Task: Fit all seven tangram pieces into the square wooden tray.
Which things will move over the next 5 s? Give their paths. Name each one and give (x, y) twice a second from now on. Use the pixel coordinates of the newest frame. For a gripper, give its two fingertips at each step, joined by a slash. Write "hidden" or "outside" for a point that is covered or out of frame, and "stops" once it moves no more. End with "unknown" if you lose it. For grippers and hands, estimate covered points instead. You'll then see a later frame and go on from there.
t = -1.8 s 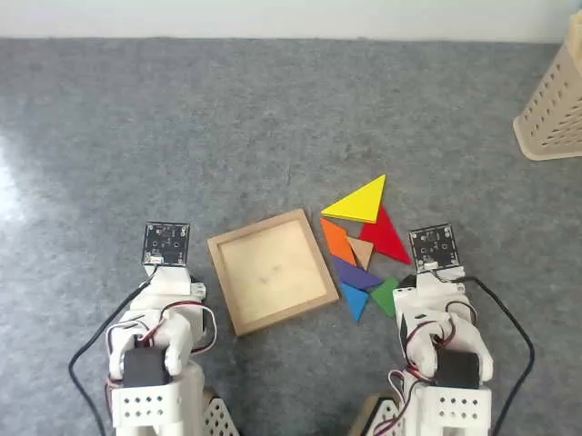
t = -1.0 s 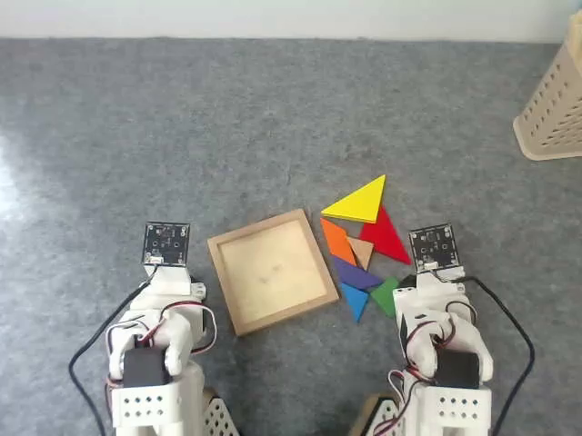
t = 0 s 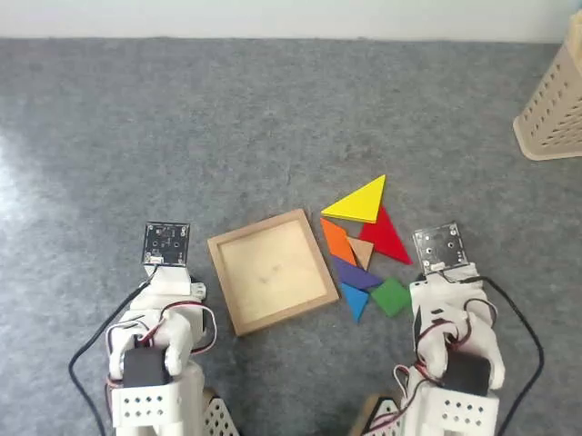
large red triangle: (384, 235) (384, 235) hidden hidden (385, 234) (387, 234) (389, 233) (417, 233) (423, 228) (423, 225) (423, 223)
right gripper: (426, 283)/(435, 282) (423, 253)/(433, 251) (395, 249)/(404, 245) (370, 245)/(379, 241) (381, 227)/(390, 224) (381, 228)/(390, 226) (381, 229)/(390, 227) (406, 227)/(416, 227) (405, 220)/(435, 221) (401, 216)/(440, 224) (400, 215)/(442, 227)

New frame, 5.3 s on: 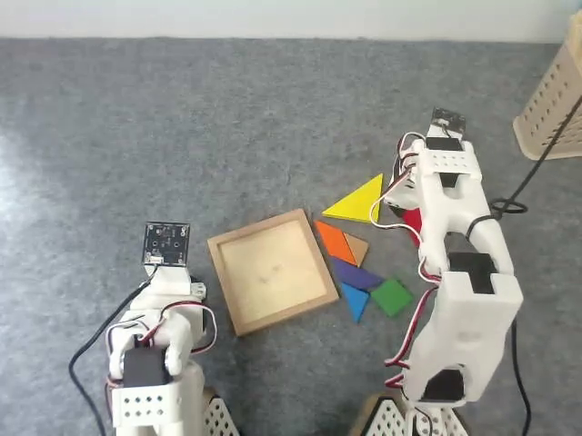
large red triangle: (423, 223) (423, 222) (423, 222) hidden hidden hidden hidden (263, 247) stops
right gripper: (401, 215)/(443, 227) (402, 215)/(443, 229) (397, 217)/(439, 230) (373, 223)/(413, 227) (348, 230)/(388, 224) (324, 239)/(357, 223) (301, 251)/(319, 227) (277, 263)/(280, 230) (272, 257)/(274, 222) (282, 242)/(291, 212) (298, 239)/(313, 223)

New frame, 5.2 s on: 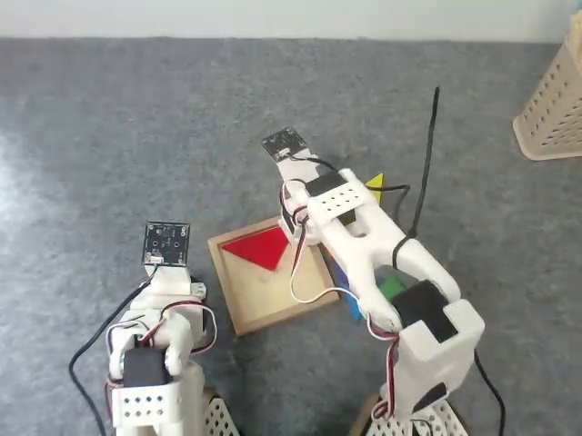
square wooden tray: (273, 271) (273, 271) (273, 271) (296, 255) (317, 241) (310, 245) (305, 249) stops
large red triangle: (261, 247) (261, 247) (261, 247) (288, 231) (313, 216) (307, 220) (302, 223) stops
large yellow triangle: (360, 203) (360, 203) (360, 203) hidden hidden hidden (397, 199) (397, 199) (397, 199) (410, 206) (414, 209)
orange parallelogram: hidden (336, 243) (336, 243) (359, 241) (380, 238) stops
medium purple triangle: (354, 274) (354, 274) (354, 274) (369, 272) (384, 270) stops
right gripper: (304, 238)/(322, 228) (306, 233)/(323, 224) (305, 236)/(316, 231) (333, 228)/(345, 224) (358, 220)/(370, 218) (381, 200)/(400, 200) (395, 181)/(425, 185) (390, 182)/(423, 191) (386, 186)/(421, 200) (412, 186)/(449, 203) (415, 190)/(455, 212)

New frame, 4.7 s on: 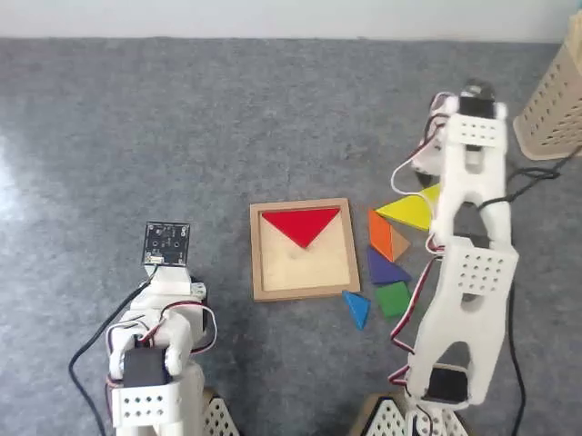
large yellow triangle: (416, 209) (414, 209) (413, 211) (413, 211) (413, 212) (415, 210) (439, 204) (451, 202) (452, 205) (453, 208) (454, 212)
right gripper: (426, 185)/(463, 203) (408, 193)/(450, 218) (399, 200)/(431, 227) (398, 200)/(429, 229) (399, 201)/(429, 230) (401, 199)/(434, 227) (425, 195)/(456, 213) (437, 195)/(466, 206) (439, 197)/(465, 207) (440, 199)/(465, 207) (445, 200)/(468, 209)

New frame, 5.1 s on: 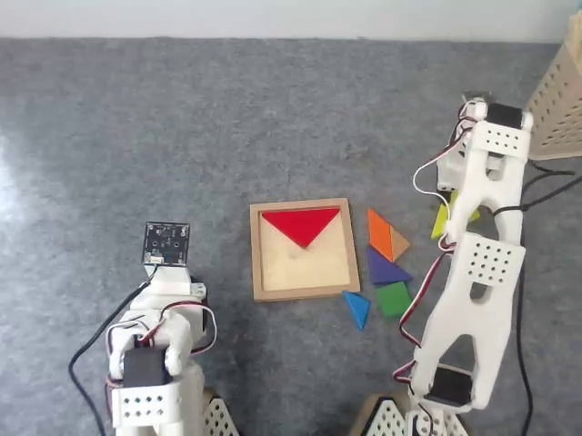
large yellow triangle: (454, 213) (442, 216) (431, 219) (410, 229) (410, 230) (397, 227) (329, 235) (280, 245) (267, 255) (277, 249) (278, 249)
right gripper: (447, 200)/(469, 209) (440, 202)/(465, 210) (434, 204)/(461, 210) (405, 210)/(434, 212) (402, 227)/(421, 227) (388, 220)/(405, 220) (322, 232)/(336, 228) (274, 240)/(287, 238) (260, 248)/(274, 244) (270, 236)/(292, 231) (291, 229)/(309, 224)

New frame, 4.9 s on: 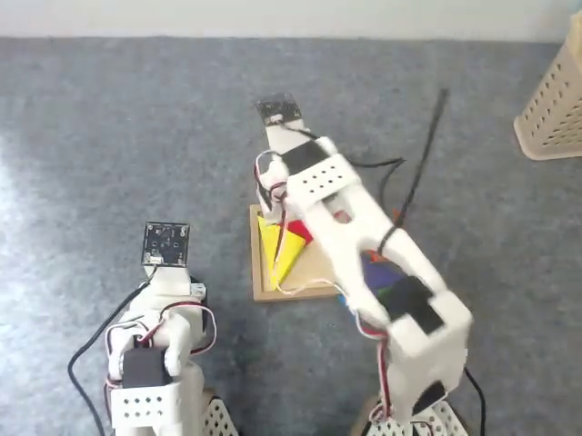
right gripper: (286, 223)/(305, 219) (311, 253)/(326, 245) (307, 255)/(320, 248) (302, 255)/(314, 249) (297, 255)/(308, 248) (298, 250)/(309, 243) (304, 241)/(315, 234) (305, 236)/(316, 230) (338, 224)/(350, 219) (386, 242)/(397, 239) (376, 231)/(387, 228)

